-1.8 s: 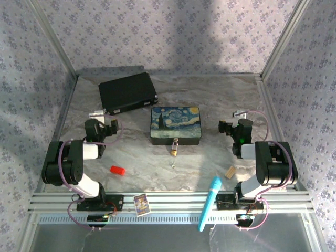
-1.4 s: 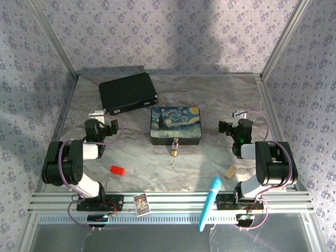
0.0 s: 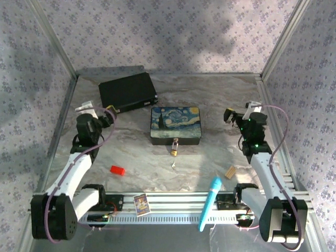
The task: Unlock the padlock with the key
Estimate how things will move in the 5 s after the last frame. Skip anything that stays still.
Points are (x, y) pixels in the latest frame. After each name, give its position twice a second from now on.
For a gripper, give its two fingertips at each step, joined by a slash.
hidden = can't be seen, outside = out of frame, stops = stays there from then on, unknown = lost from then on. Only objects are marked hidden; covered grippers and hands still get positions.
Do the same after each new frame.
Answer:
robot's left gripper: (93, 114)/(110, 108) (130, 132)/(144, 128) (143, 151)/(156, 145) (143, 151)/(156, 144) (144, 152)/(157, 146) (152, 150)/(164, 142) (164, 152)/(172, 143) (168, 153)/(171, 148) (165, 151)/(165, 151) (163, 145)/(163, 145) (154, 134)/(154, 134)
robot's right gripper: (229, 109)/(248, 113) (198, 136)/(211, 136) (173, 166)/(185, 164) (171, 167)/(178, 166) (174, 167)/(177, 167) (181, 164)/(181, 164) (176, 162)/(177, 161) (168, 158)/(168, 158) (168, 160)/(168, 160) (161, 157)/(168, 153) (152, 146)/(154, 147)

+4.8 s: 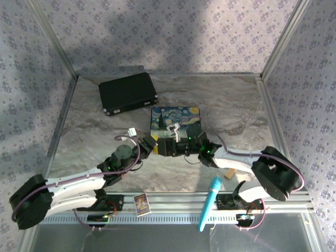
Starry Night tin box: (176, 125) (176, 125) (176, 125) (176, 125) (176, 125) (176, 125) (175, 125) (173, 125) (172, 124) (170, 124) (168, 123)
small silver key: hidden hidden hidden (165, 142) (184, 143) hidden hidden hidden hidden (185, 153) (184, 151)
robot's left gripper: (157, 138)/(157, 137) (154, 135)/(154, 134) (154, 135)/(154, 135) (150, 140)/(159, 132) (160, 145)/(175, 144) (170, 150)/(180, 151) (172, 149)/(177, 150) (175, 150)/(176, 149) (174, 148)/(175, 148) (174, 146)/(175, 145) (174, 145)/(175, 144)
robot's right gripper: (154, 149)/(158, 150) (154, 143)/(155, 144) (157, 143)/(157, 143) (167, 142)/(168, 142) (190, 146)/(190, 146) (193, 151)/(193, 151) (193, 153)/(193, 153) (190, 157)/(190, 157) (185, 155)/(185, 155) (186, 153)/(186, 153) (185, 152)/(185, 152)

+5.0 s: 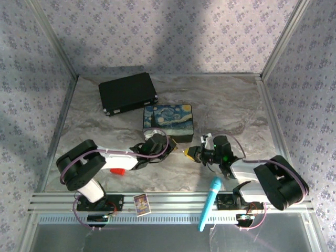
small silver key: (184, 151) (182, 150) (181, 148) (181, 147) (182, 146) (181, 145) (180, 145) (179, 145) (179, 145) stops
robot's left gripper: (174, 145)/(175, 144) (175, 142)/(176, 140) (176, 141)/(177, 140) (177, 140)/(177, 139) (177, 140)/(178, 139) (177, 140)/(178, 138) (176, 140)/(177, 139) (176, 141)/(177, 140) (177, 145)/(179, 142) (175, 145)/(181, 139) (173, 145)/(175, 142)
robot's right gripper: (185, 152)/(185, 152) (184, 152)/(184, 152) (181, 150)/(181, 150) (183, 148)/(183, 148) (184, 147)/(184, 148) (183, 147)/(183, 147) (180, 145)/(180, 145) (179, 145)/(180, 145) (178, 146)/(178, 146) stops

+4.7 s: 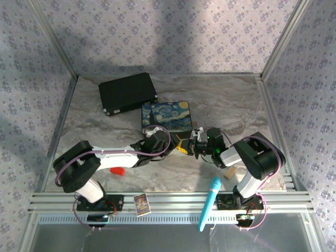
brass padlock: (175, 142) (173, 142) (172, 143) (171, 144) (170, 144) (170, 144) (169, 144) (170, 144) (171, 144) (169, 146) (168, 147)
small silver key: (177, 146) (176, 145) (175, 147) (175, 148) hidden hidden hidden (174, 149) (175, 149) (174, 151) (172, 153)
robot's left gripper: (173, 145)/(178, 140) (174, 143)/(174, 143) (172, 145)/(172, 145) (172, 146)/(172, 145) (172, 146)/(172, 146) (171, 147)/(172, 147) (170, 146)/(171, 146) (171, 145)/(171, 145) (172, 145)/(172, 145) (170, 148)/(170, 148) (168, 150)/(168, 150)
robot's right gripper: (177, 146)/(177, 146) (177, 146)/(177, 147) (179, 143)/(185, 146) (180, 154)/(189, 147) (174, 152)/(179, 146) (173, 151)/(175, 148) (173, 149)/(173, 149) (174, 148)/(176, 147) (177, 148)/(181, 146) (183, 141)/(196, 138) (184, 127)/(196, 127)

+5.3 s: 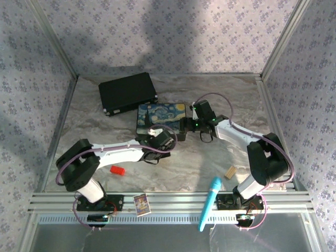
robot's left gripper: (162, 151)/(163, 151) (158, 152)/(161, 152) (154, 155)/(157, 156) (157, 156)/(160, 157) (151, 150)/(168, 153) (135, 144)/(154, 140) (131, 146)/(148, 139) (131, 148)/(148, 141) (131, 149)/(147, 142) (126, 142)/(145, 139) (143, 130)/(154, 142)
robot's right gripper: (183, 126)/(194, 126) (180, 125)/(191, 125) (180, 125)/(191, 125) (180, 124)/(191, 125) (181, 124)/(193, 125) (176, 128)/(189, 124) (159, 154)/(167, 150) (158, 152)/(165, 149) (157, 149)/(162, 148) (160, 149)/(161, 149) (161, 147)/(162, 147)

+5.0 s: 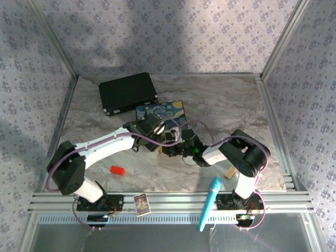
Starry Night tin box: (162, 121) (166, 119) (168, 118) (169, 116) (170, 113) (170, 111) (169, 109) (168, 108) (168, 107) (167, 106) (165, 106)
brass padlock: (162, 145) (165, 143) (166, 141) (169, 138) (171, 135) (173, 132) (175, 130) (177, 128) (178, 127) stops
small silver key: (159, 154) (161, 151) (162, 148) (164, 144) (167, 142) (169, 139) (172, 137) (175, 135) stops
robot's left gripper: (143, 130)/(155, 142) (148, 129)/(153, 138) (150, 127)/(153, 133) (152, 127)/(155, 132) (154, 126)/(157, 132) (155, 125)/(158, 130) (156, 125)/(159, 130) (158, 124)/(161, 129) stops
robot's right gripper: (161, 147)/(162, 147) (164, 144)/(164, 144) (165, 141)/(166, 141) (168, 139)/(169, 139) (171, 134)/(172, 135) (174, 131)/(174, 132) (176, 129)/(176, 129) (180, 125)/(180, 126) (182, 125)/(182, 125) (178, 124)/(179, 125) (179, 122)/(180, 123)

